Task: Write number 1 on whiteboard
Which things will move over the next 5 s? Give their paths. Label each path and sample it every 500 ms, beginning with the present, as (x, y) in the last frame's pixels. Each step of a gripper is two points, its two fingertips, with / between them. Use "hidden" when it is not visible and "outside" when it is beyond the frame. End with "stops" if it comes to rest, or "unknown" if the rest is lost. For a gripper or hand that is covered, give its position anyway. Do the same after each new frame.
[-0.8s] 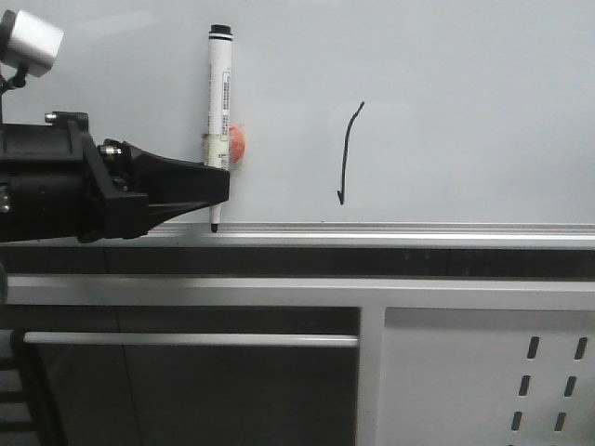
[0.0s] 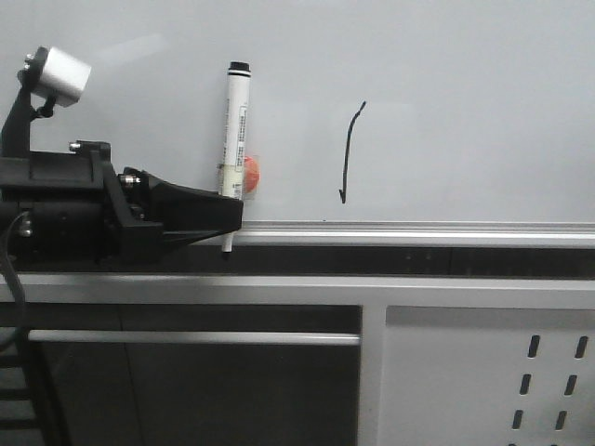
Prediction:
white marker with red magnet: (235, 158) (232, 96) (227, 86) (223, 85) (220, 84) stops
black robot gripper: (241, 216)/(236, 212) (242, 156)/(237, 154) (238, 147)/(233, 145) (239, 144)/(232, 142) (239, 141)/(231, 139) (240, 138)/(230, 137) (215, 131)/(206, 130) (164, 93)/(155, 95) outside outside outside

